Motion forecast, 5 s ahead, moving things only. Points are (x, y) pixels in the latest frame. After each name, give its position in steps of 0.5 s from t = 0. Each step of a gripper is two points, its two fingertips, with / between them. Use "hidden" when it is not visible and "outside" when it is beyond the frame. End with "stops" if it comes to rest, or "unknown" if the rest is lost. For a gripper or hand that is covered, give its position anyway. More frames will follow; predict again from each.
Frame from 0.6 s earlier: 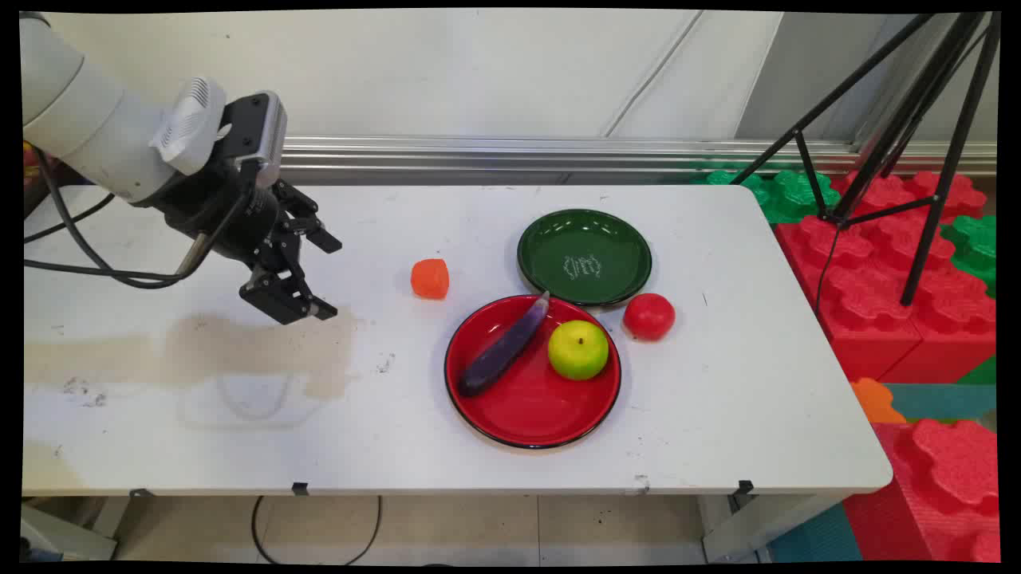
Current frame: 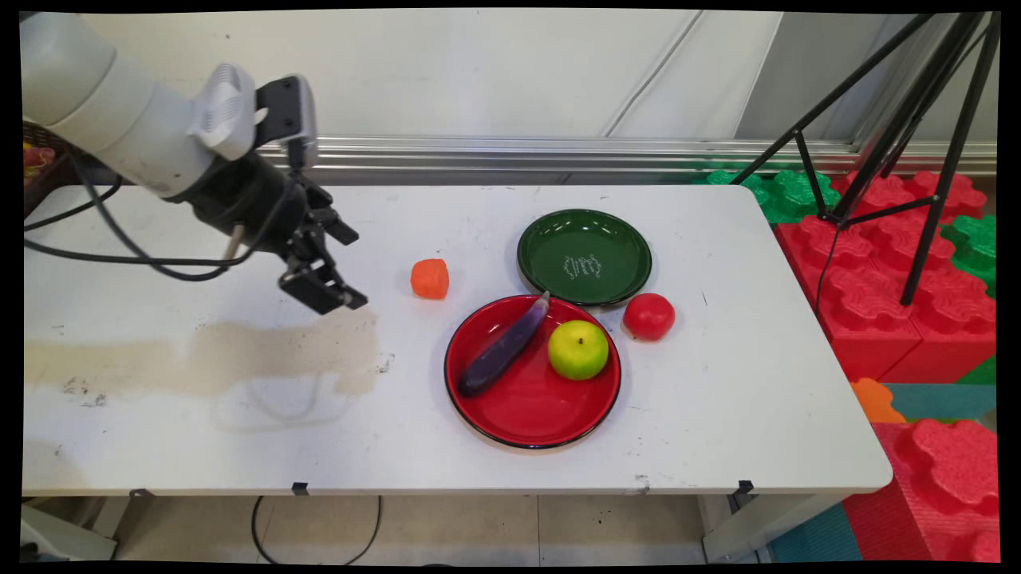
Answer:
purple eggplant: (503, 348) (503, 348) (503, 348) (503, 348) (503, 348) (503, 348) (503, 348) (496, 332) (495, 289) (443, 253) (381, 265)
robot gripper: (365, 301)/(357, 236) (408, 305)/(386, 246) (450, 311)/(416, 259) (486, 332)/(451, 287) (522, 354)/(485, 316) (520, 357)/(490, 326) (518, 360)/(495, 336) (512, 343)/(488, 319) (514, 300)/(487, 276) (463, 263)/(435, 240) (400, 276)/(373, 250)

